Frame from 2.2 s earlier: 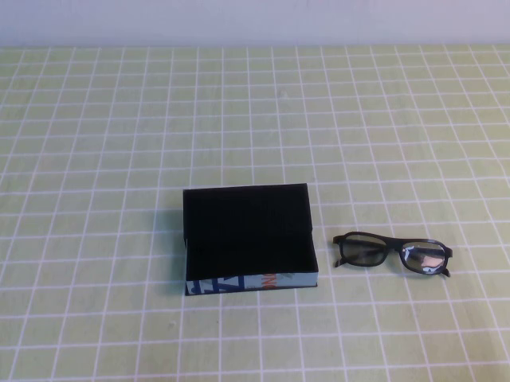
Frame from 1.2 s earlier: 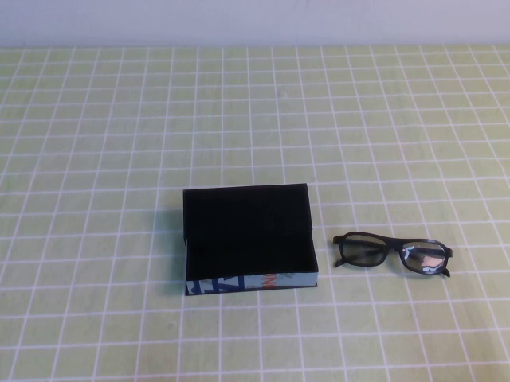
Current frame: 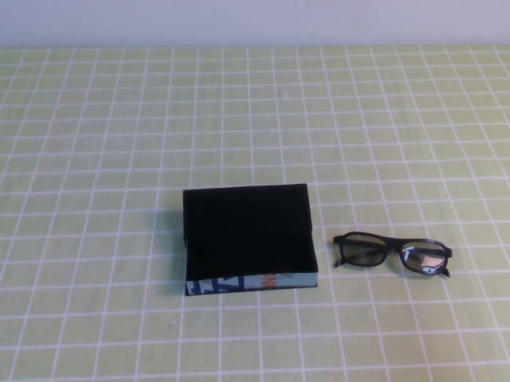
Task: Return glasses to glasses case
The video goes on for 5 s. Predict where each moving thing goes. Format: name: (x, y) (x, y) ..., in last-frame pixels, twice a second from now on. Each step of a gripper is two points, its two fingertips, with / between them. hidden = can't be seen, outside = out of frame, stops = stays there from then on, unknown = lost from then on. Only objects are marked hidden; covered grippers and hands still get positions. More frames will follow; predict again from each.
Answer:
black-framed glasses: (393, 254) (393, 254) (393, 254) (393, 254) (393, 254) (393, 254) (390, 246) (370, 217) (325, 229) (279, 241) (252, 250)
robot's left gripper: outside outside outside (25, 201)/(25, 201) (45, 248)/(45, 248) (45, 250)/(46, 250) (46, 254)/(46, 254) (45, 260)/(45, 260) stops
robot's right gripper: outside outside outside outside (435, 205)/(436, 205) (394, 242)/(407, 219) (387, 257)/(393, 246) (366, 197)/(368, 194) (265, 197)/(265, 194) (248, 245)/(248, 242) (247, 250)/(247, 240)

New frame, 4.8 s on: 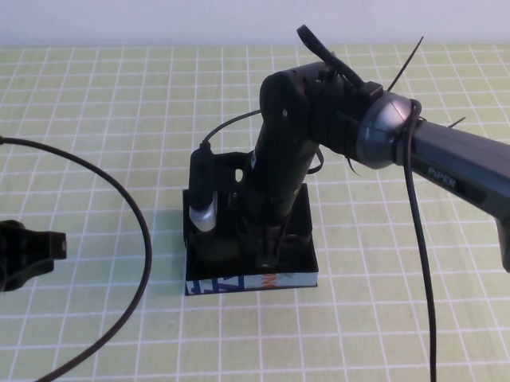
black-framed glasses: (252, 248) (251, 252) (250, 256) stops
robot's left gripper: (45, 260)/(45, 260) (54, 263)/(54, 263) (177, 292)/(177, 292) (240, 310)/(240, 310) (241, 302)/(241, 302) (239, 304)/(240, 304) (239, 300)/(239, 300) (239, 300)/(239, 300) (240, 301)/(240, 301) (239, 297)/(239, 297) (239, 295)/(239, 295)
robot's right gripper: (247, 249)/(247, 244) (253, 238)/(253, 227) (262, 144)/(262, 143) (276, 161)/(276, 161) (300, 173)/(300, 173) (282, 178)/(282, 178) (278, 165)/(278, 165) (300, 172)/(300, 172) (288, 184)/(288, 184) (286, 189)/(286, 189) (254, 182)/(254, 182)

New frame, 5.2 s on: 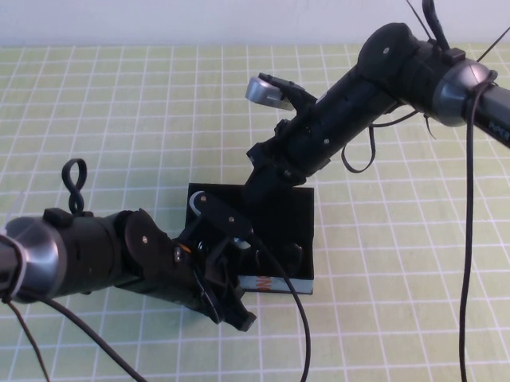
black glasses case with patterned sides: (249, 239) (249, 239) (253, 241) (249, 259) (248, 264) stops
robot's left gripper: (239, 297)/(239, 297) (239, 297)/(239, 297) (239, 297)/(239, 297) (231, 299)/(231, 299) (150, 299)/(151, 299) (88, 295)/(88, 295) (31, 343)/(31, 343) (43, 344)/(43, 345) (43, 345)/(43, 345) (43, 345)/(43, 345) (7, 325)/(8, 325)
robot's right gripper: (248, 195)/(248, 195) (288, 170)/(288, 170) (270, 194)/(270, 194) (250, 230)/(250, 230) (247, 246)/(247, 246) (286, 195)/(286, 195) (390, 64)/(390, 64) outside outside stops

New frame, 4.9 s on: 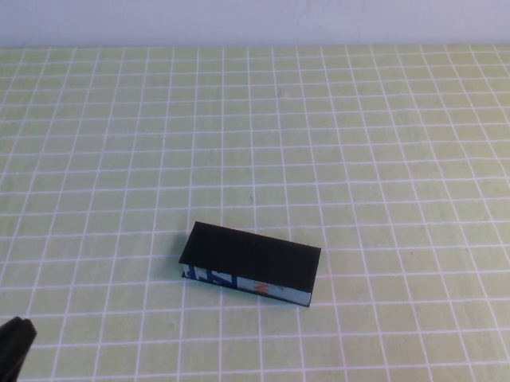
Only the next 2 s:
robot's left gripper: (28, 329)/(28, 329) outside stops

